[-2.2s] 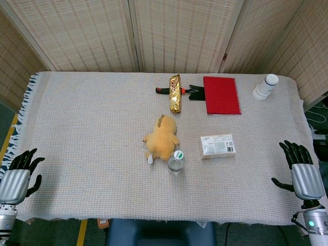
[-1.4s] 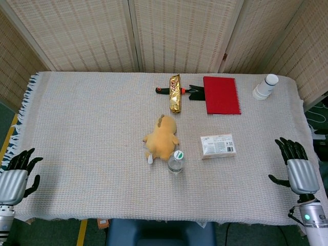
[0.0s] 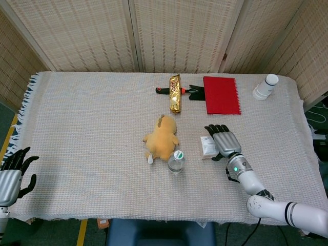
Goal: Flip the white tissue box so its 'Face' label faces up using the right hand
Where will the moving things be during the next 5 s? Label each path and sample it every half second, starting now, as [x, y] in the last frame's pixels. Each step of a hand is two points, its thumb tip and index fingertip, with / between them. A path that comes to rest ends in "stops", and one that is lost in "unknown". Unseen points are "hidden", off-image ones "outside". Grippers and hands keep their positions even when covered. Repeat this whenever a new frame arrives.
white tissue box: [218, 147] [218, 147] [217, 146] [215, 144] [216, 139] [222, 142] [220, 148] [221, 151] stops
right hand: [212, 159]/[204, 127] [209, 160]/[203, 133] [207, 160]/[202, 138] [205, 155]/[204, 132] [209, 147]/[215, 123] [219, 149]/[225, 125] [218, 155]/[222, 131] [222, 158]/[225, 133] [222, 159]/[226, 131] [224, 158]/[229, 125] [221, 160]/[225, 121]

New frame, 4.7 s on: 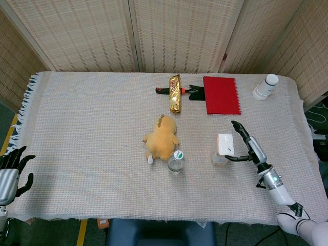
white tissue box: [222, 150] [222, 150] [222, 150] [222, 150] [222, 150] [222, 150] [222, 150] [217, 140] [223, 128] [213, 136] [210, 142]
right hand: [225, 156]/[231, 121] [218, 162]/[220, 121] [233, 160]/[225, 123] [228, 162]/[219, 127] [225, 162]/[217, 128] [225, 161]/[218, 132] [224, 159]/[220, 135] [220, 151]/[219, 126] [231, 140]/[235, 116] [223, 145]/[225, 123] [220, 150]/[220, 129]

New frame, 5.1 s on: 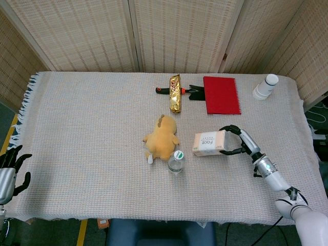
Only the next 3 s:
white tissue box: [210, 143] [214, 148] [215, 149] stops
right hand: [220, 151]/[219, 130] [224, 157]/[222, 137] [225, 159]/[223, 139] [226, 159]/[223, 137] [227, 159]/[225, 131] [231, 165]/[229, 131] [237, 174]/[235, 135]

